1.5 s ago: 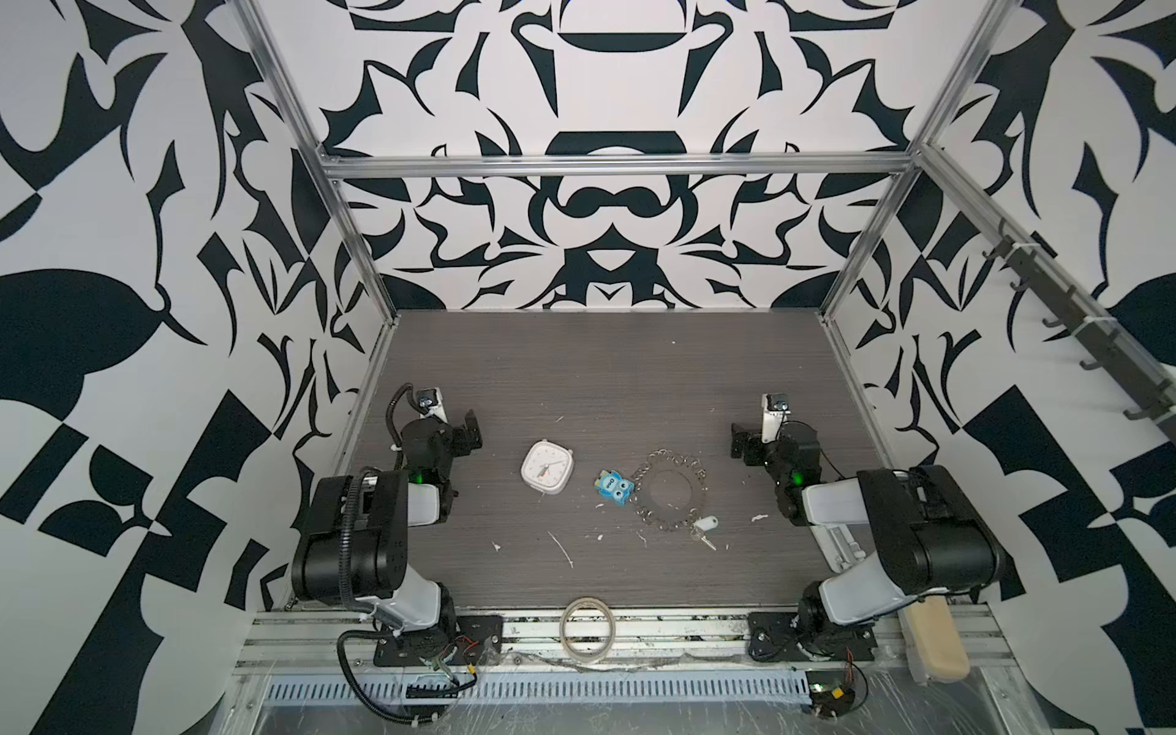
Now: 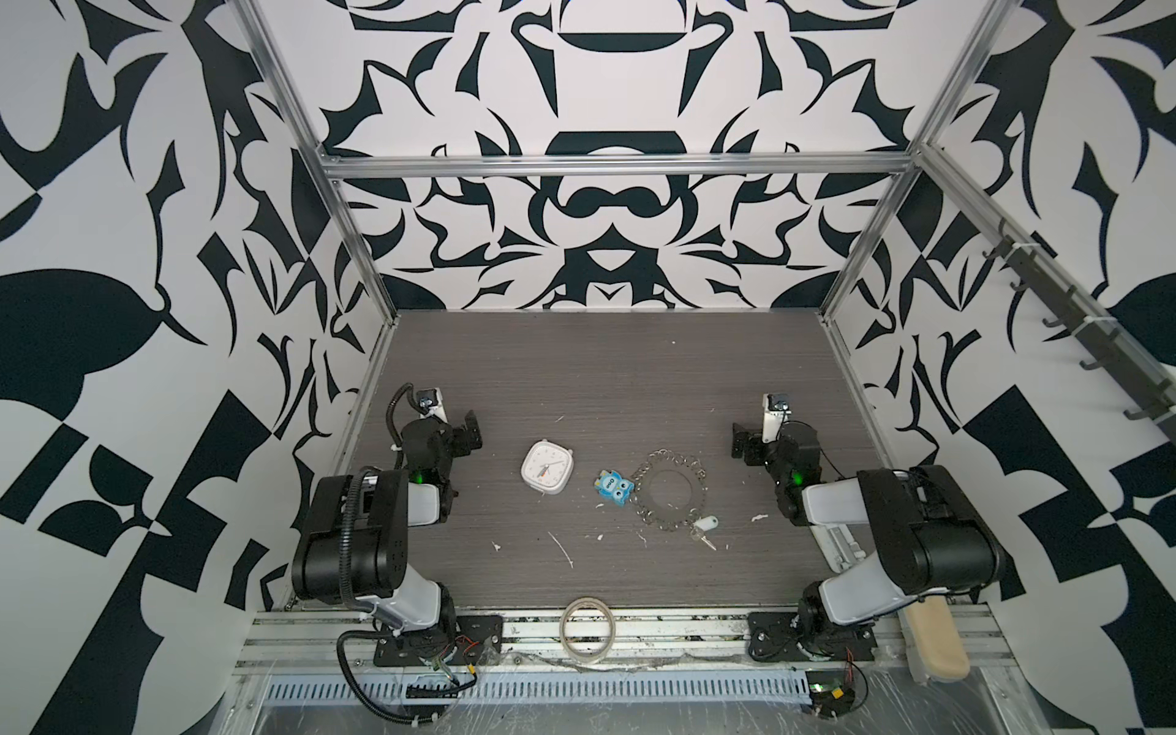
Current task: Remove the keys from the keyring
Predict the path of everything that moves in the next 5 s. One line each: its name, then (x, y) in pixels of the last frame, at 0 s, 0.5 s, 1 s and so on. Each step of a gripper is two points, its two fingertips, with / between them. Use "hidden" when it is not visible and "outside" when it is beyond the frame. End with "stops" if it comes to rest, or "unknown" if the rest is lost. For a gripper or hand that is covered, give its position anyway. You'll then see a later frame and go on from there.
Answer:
robot's left gripper: (426, 420)/(470, 413) (426, 420)/(470, 413) (505, 342)/(554, 349) (613, 406)/(651, 425) (636, 441)/(662, 455) (642, 449)/(661, 460) (650, 450)/(664, 459) (654, 454)/(661, 459) (659, 447)/(664, 450) (650, 436)/(663, 445) (650, 421)/(669, 434)
robot's right gripper: (733, 426)/(776, 423) (733, 426)/(776, 423) (733, 426)/(776, 423) (763, 378)/(808, 390) (732, 441)/(771, 457) (722, 452)/(757, 468) (715, 462)/(746, 477) (691, 493)/(715, 499) (701, 502)/(716, 503) (699, 503)/(710, 504) (691, 500)/(699, 502)

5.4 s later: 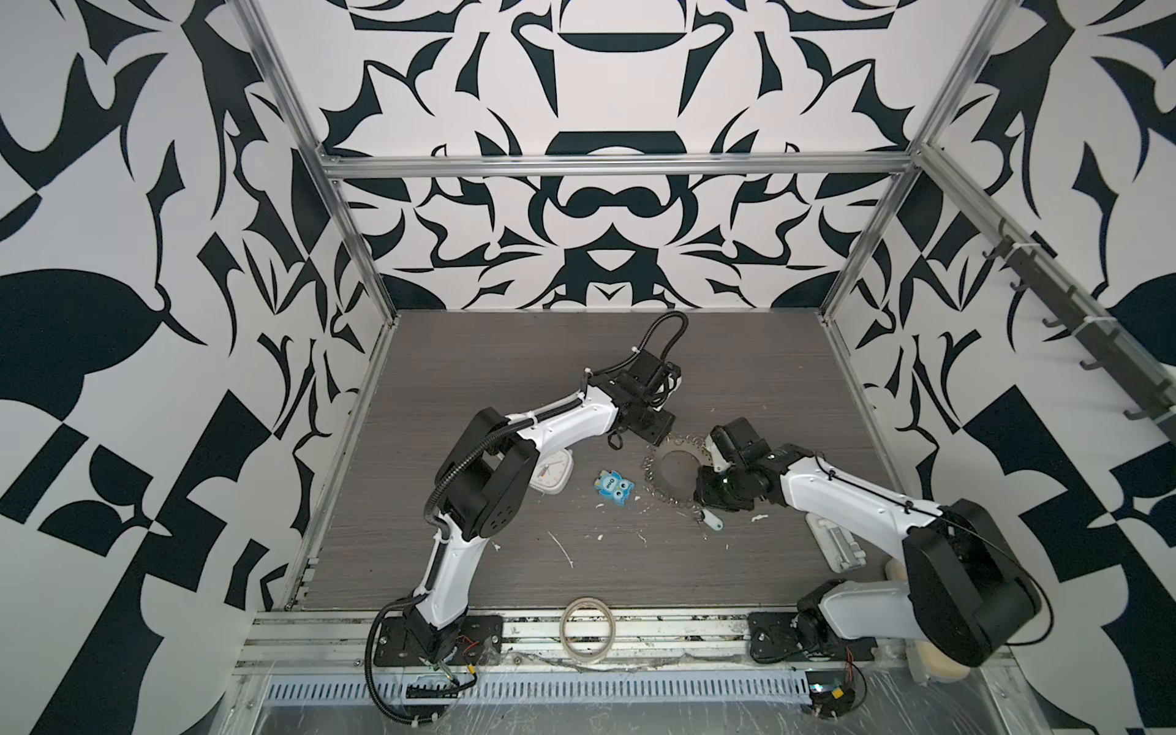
large metal disc with keyrings: (682, 472) (682, 472) (682, 472) (682, 472) (682, 472) (682, 472) (682, 471) (685, 469) (672, 464) (663, 460) (661, 456)
key with pale tag: (709, 520) (709, 520) (709, 520) (709, 520) (709, 519) (709, 518) (709, 518) (709, 517) (700, 506) (691, 499) (688, 495)
robot's left gripper: (648, 418)/(668, 432) (645, 421)/(665, 434) (646, 419)/(666, 432) (645, 420)/(665, 433) (647, 421)/(666, 433) (647, 421)/(667, 434) (647, 420)/(666, 432) (647, 422)/(667, 435) (658, 443)/(679, 458) (662, 429)/(682, 441) (659, 449)/(679, 455)
robot's right gripper: (690, 497)/(699, 499) (693, 497)/(703, 499) (686, 499)/(699, 501) (684, 501)/(697, 503) (685, 497)/(698, 499) (696, 496)/(696, 496) (696, 496)/(699, 496) (699, 493)/(699, 493) (689, 491)/(689, 491) (683, 483)/(684, 483) (684, 478)/(684, 478)

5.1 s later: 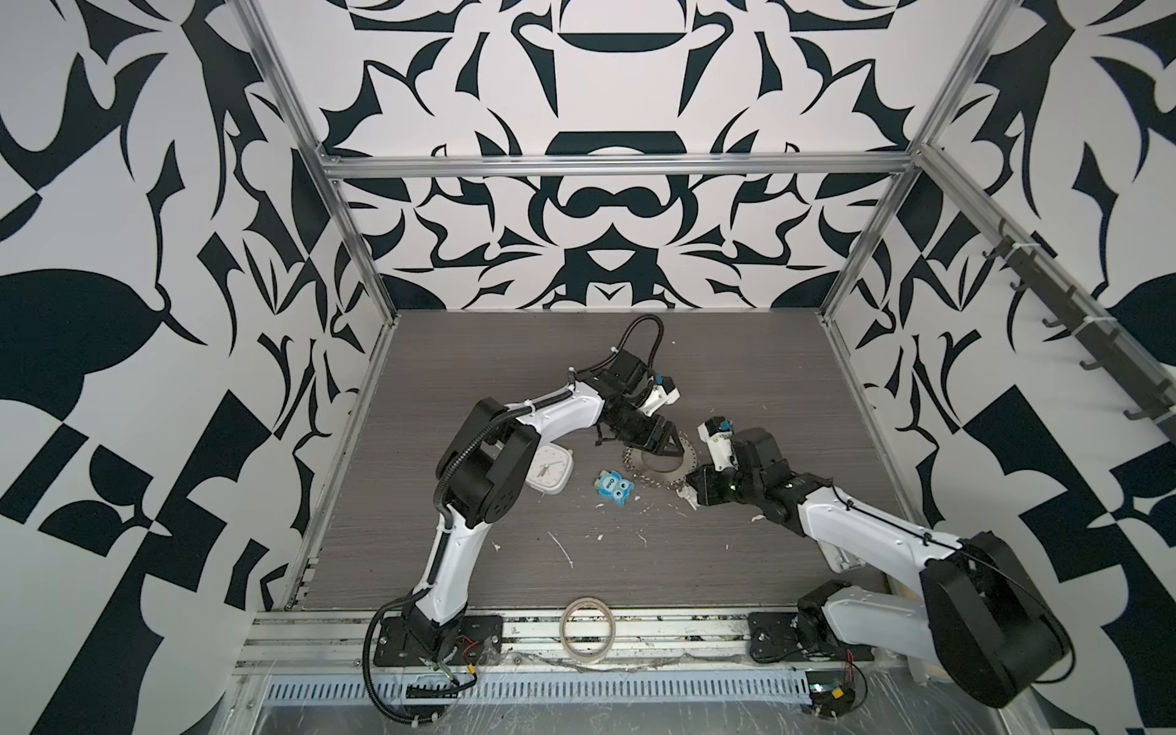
large metal disc with keyrings: (661, 456) (661, 454) (657, 456) (655, 459) (656, 462) (655, 446) (650, 413) (648, 384) (643, 374) stops
key with pale tag: (687, 494) (695, 491) (692, 489) (692, 490) (695, 492) (696, 491) hidden hidden hidden hidden (677, 421)
robot's left gripper: (662, 449)/(683, 456) (667, 463)/(686, 470) (671, 470)/(687, 479) (674, 474)/(684, 480) (678, 475)/(680, 476) (674, 462)/(676, 463) (672, 424)/(674, 425) (669, 401)/(671, 402) (666, 390)/(668, 391) stops
robot's right gripper: (684, 479)/(684, 479) (688, 473)/(688, 473) (687, 473)/(687, 473) (686, 475)/(686, 475) (687, 479)/(687, 479) (688, 469)/(694, 468) (701, 430)/(708, 426) (701, 433)/(710, 422) (680, 427)/(688, 410) (667, 416)/(669, 412) (676, 418)/(677, 417)

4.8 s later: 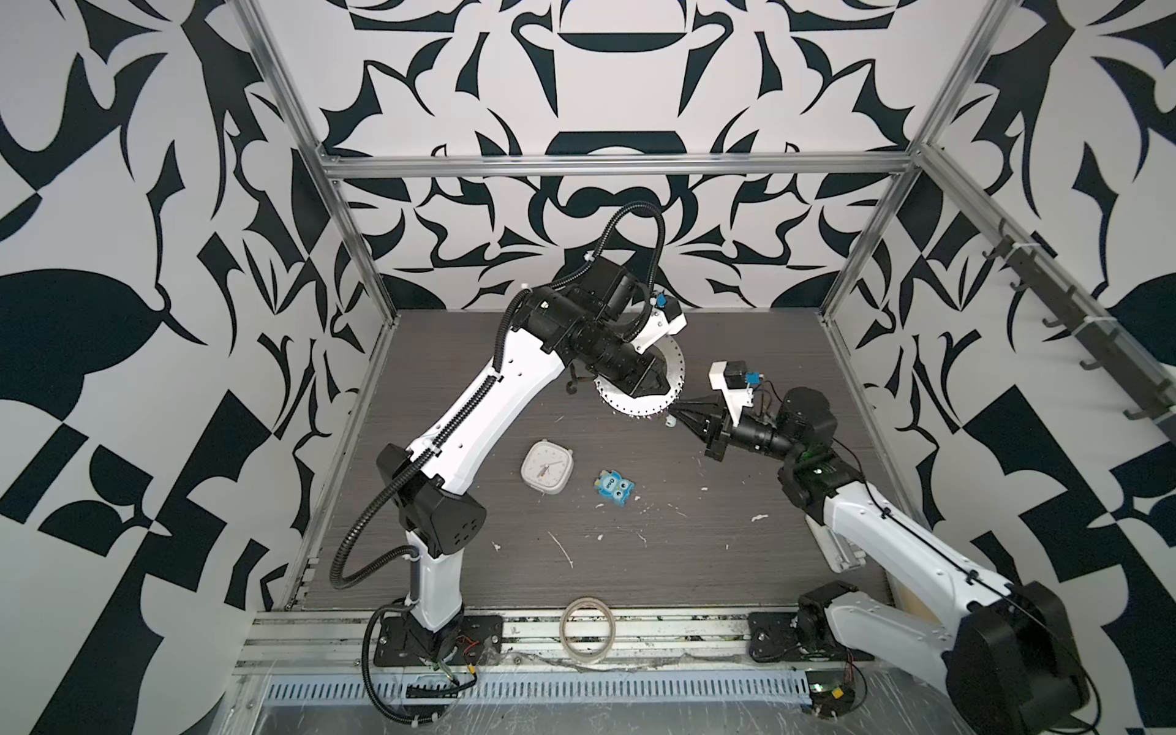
large metal disc with keyrings: (639, 373) (636, 385) (646, 410) (657, 424) (665, 428) (669, 435) (669, 437) (670, 431) (671, 425) (668, 414) (667, 411)
key with pale tag: (671, 419) (688, 425) (687, 420) (687, 416) (689, 413) (691, 415) (691, 415) (693, 413) (694, 410) stops
robot's left gripper: (663, 389)/(665, 391) (661, 402)/(663, 403) (638, 390)/(652, 399) (639, 388)/(649, 404) (658, 411)/(663, 429) (672, 409)/(676, 424) (675, 407)/(677, 413) (675, 406)/(675, 406) (671, 392)/(677, 407) (676, 392)/(683, 405) (677, 390)/(678, 390)
robot's right gripper: (669, 413)/(669, 413) (683, 418)/(683, 418) (678, 406)/(678, 405) (677, 402)/(677, 402) (679, 401)/(679, 401) (679, 403)/(679, 402) (680, 403)/(680, 402) (681, 400)/(681, 399) (684, 398)/(684, 397) (684, 390)/(685, 390) (686, 388)/(686, 387)

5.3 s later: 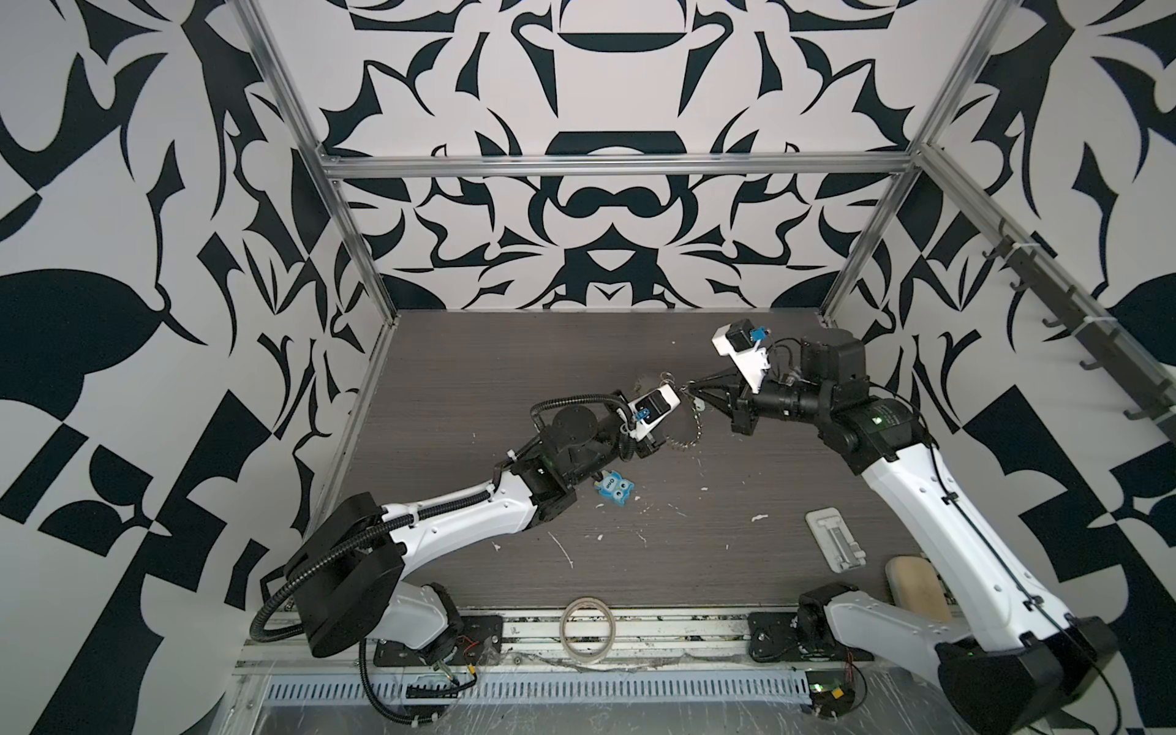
robot's left gripper: (678, 391)/(678, 391) (679, 398)/(679, 398) (678, 401)/(678, 402) (680, 404)/(680, 405) (679, 400)/(679, 400) (673, 387)/(679, 396) (663, 377)/(674, 393) (665, 412)/(671, 426) (671, 411)/(675, 420) (676, 403)/(679, 408) (674, 397)/(675, 397)

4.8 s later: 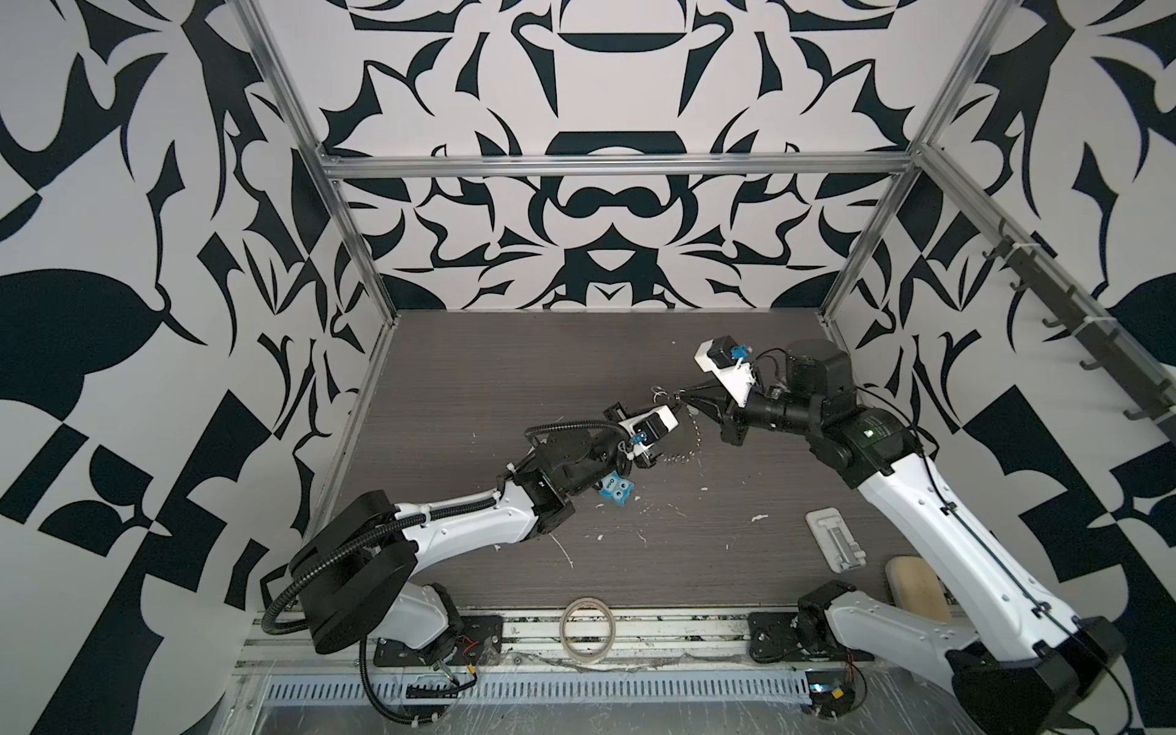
robot's left gripper: (677, 400)/(679, 405) (676, 394)/(676, 394) (676, 394)/(676, 394) (676, 382)/(676, 382) (662, 374)/(672, 388) (666, 405)/(674, 419) (667, 391)/(676, 402) (671, 384)/(676, 391) stops

